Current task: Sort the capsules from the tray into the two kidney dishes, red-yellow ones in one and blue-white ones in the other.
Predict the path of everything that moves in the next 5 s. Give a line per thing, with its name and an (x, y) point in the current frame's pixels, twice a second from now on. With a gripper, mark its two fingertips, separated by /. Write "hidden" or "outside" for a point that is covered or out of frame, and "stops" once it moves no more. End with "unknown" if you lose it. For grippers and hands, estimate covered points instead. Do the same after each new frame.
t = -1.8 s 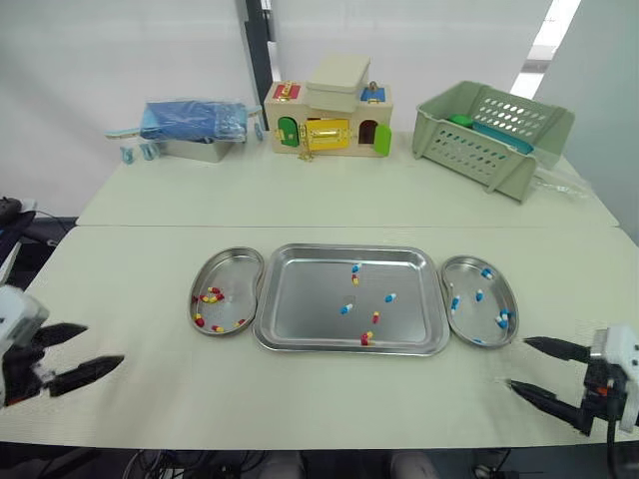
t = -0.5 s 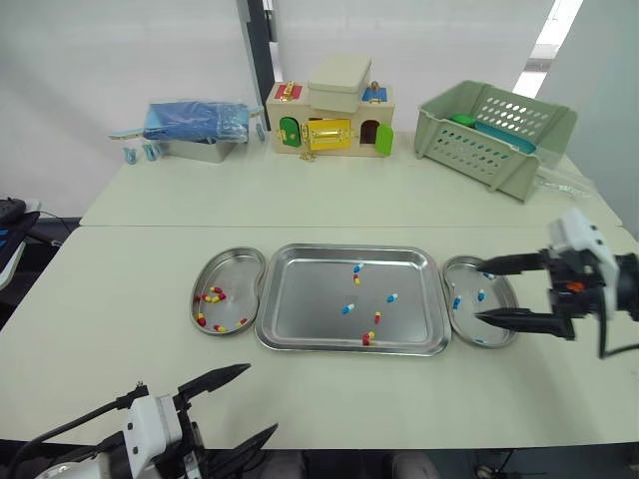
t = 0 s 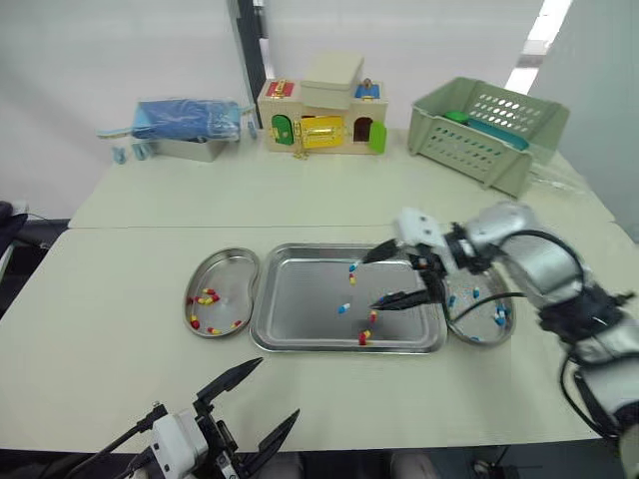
blue-white capsule: (343, 308) (341, 308) (342, 309) (342, 309) (381, 308) (446, 305) (475, 304) (461, 306) stops
left gripper: (264, 357)/(301, 408) (264, 359)/(304, 407) (262, 355)/(302, 403) (260, 351)/(301, 398) (265, 352)/(302, 402) (274, 356)/(303, 413) (280, 358)/(305, 419) (272, 353)/(301, 410) (254, 339)/(284, 389) (239, 324)/(266, 374) (223, 310)/(248, 358)
right gripper: (361, 261)/(369, 306) (338, 281)/(344, 308) (339, 291)/(344, 310) (339, 301)/(344, 313) (378, 304)/(381, 311) (443, 302)/(444, 308) (485, 295)/(478, 310) (485, 286)/(471, 321) (476, 296)/(465, 337) (476, 314)/(461, 356) (475, 332)/(457, 376)

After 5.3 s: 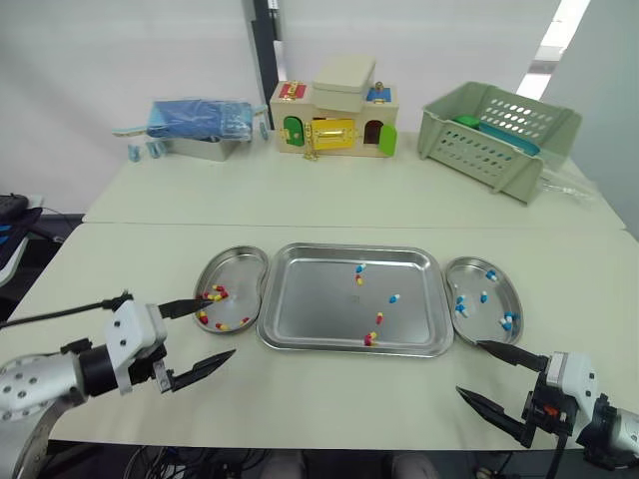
left gripper: (214, 301)/(237, 349) (304, 264)/(305, 312) (358, 249)/(356, 288) (362, 247)/(368, 274) (353, 249)/(377, 258) (351, 271)/(368, 276) (350, 276)/(361, 281) (351, 278)/(360, 281) (348, 276)/(362, 283) (345, 274)/(365, 284) (351, 277)/(363, 282)
right gripper: (475, 342)/(455, 387) (466, 350)/(442, 393) (459, 356)/(433, 398) (460, 364)/(433, 404) (460, 368)/(433, 410) (462, 371)/(436, 416) (462, 370)/(436, 416) (461, 369)/(434, 414) (459, 367)/(432, 412) stops

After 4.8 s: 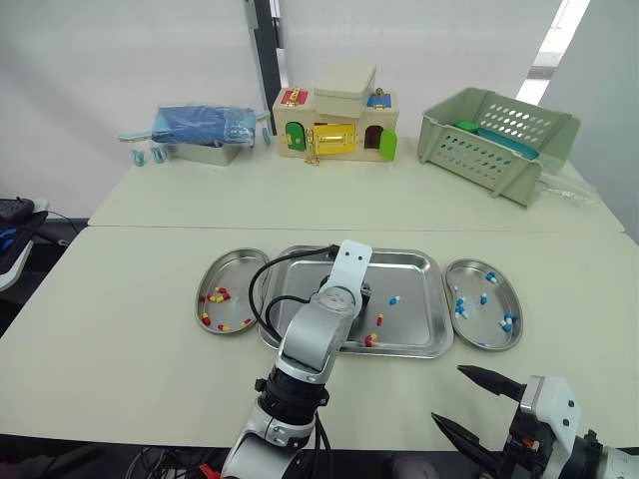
red-yellow capsule: hidden hidden hidden hidden hidden (352, 279) (352, 279) (350, 279) (350, 279) (344, 277) (311, 267)
left gripper: (351, 277)/(363, 282) (351, 277)/(362, 281) (350, 276)/(360, 280) (350, 275)/(359, 279) (347, 268)/(365, 273) (342, 259)/(367, 277) (345, 264)/(352, 296) (350, 268)/(355, 293) (351, 272)/(356, 293) (344, 275)/(346, 280) (311, 266)/(313, 270)
right gripper: (456, 367)/(430, 412) (456, 366)/(430, 411) (455, 366)/(430, 410) (455, 364)/(429, 408) (454, 362)/(428, 406) (451, 362)/(424, 406) (446, 363)/(418, 407) (443, 363)/(415, 405) (444, 364)/(416, 406) (446, 364)/(417, 406) (443, 358)/(417, 403)

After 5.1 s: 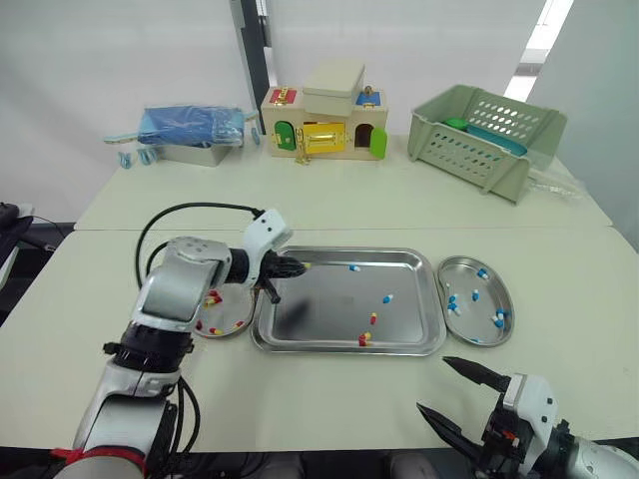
red-yellow capsule: (305, 265) (245, 268) hidden (224, 290) (224, 290) (224, 289) (224, 289) (223, 289) (222, 289) (219, 289) (217, 290)
left gripper: (305, 264)/(307, 268) (248, 269)/(250, 273) (233, 269)/(251, 274) (223, 264)/(260, 275) (156, 314)/(189, 339) (103, 353)/(133, 388) (128, 346)/(156, 385) (218, 353)/(246, 402) (250, 357)/(288, 404) (248, 357)/(291, 398) (244, 361)/(288, 401)
right gripper: (442, 357)/(416, 402) (436, 354)/(419, 407) (437, 357)/(421, 407) (436, 354)/(418, 404) (502, 347)/(485, 388) (557, 340)/(540, 373) (560, 334)/(545, 369) (504, 285)/(493, 321) (419, 249)/(403, 279) (364, 250)/(344, 276) (355, 256)/(342, 275)

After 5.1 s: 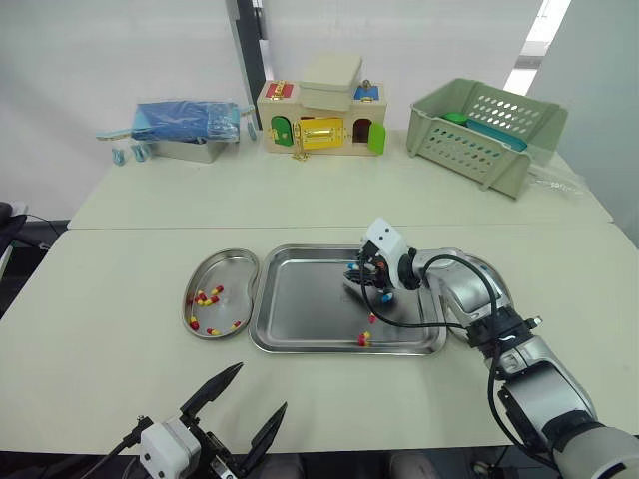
blue-white capsule: (353, 266) (351, 267) (370, 273) (454, 288) (484, 305) (483, 311) (483, 316) stops
left gripper: (244, 362)/(288, 401) (242, 363)/(285, 402) (248, 364)/(289, 408) (273, 364)/(302, 425) (271, 354)/(295, 415) (223, 354)/(250, 407) (175, 354)/(206, 399) (154, 346)/(185, 386) (242, 312)/(258, 356) (317, 287)/(321, 332) (338, 299)/(342, 336)
right gripper: (354, 257)/(343, 274) (352, 262)/(345, 276) (370, 270)/(368, 276) (455, 284)/(454, 291) (492, 300)/(486, 310) (506, 317)/(498, 340) (520, 334)/(511, 369) (526, 350)/(515, 395) (498, 357)/(486, 405) (475, 362)/(462, 411) (469, 359)/(453, 408)

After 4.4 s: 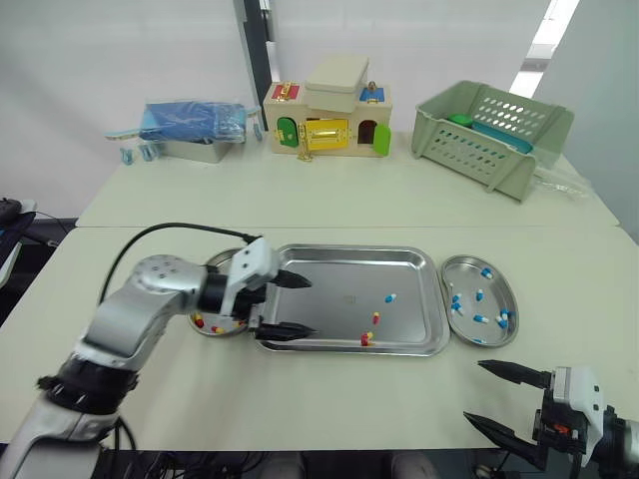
red-yellow capsule: (366, 336) (368, 337) (369, 337) (367, 335) (362, 329) (357, 325) hidden hidden (248, 302) (258, 299) (255, 301)
red-yellow capsule: (366, 343) hidden hidden hidden hidden hidden hidden hidden (205, 293) stops
left gripper: (313, 284)/(316, 331) (334, 296)/(338, 336) (355, 308)/(360, 340) (366, 316)/(371, 339) (364, 318)/(367, 331) (343, 310)/(345, 316) (275, 290)/(276, 296) (230, 288)/(230, 294) (213, 278)/(243, 303) (126, 337)/(160, 364) (162, 342)/(193, 377)
right gripper: (476, 362)/(463, 412) (470, 359)/(455, 408) (464, 356)/(446, 404) (460, 354)/(441, 402) (461, 354)/(441, 402) (457, 356)/(438, 406) (443, 358)/(428, 411) (435, 352)/(423, 406) (439, 347)/(427, 399) (522, 320)/(503, 357) (539, 315)/(523, 351)

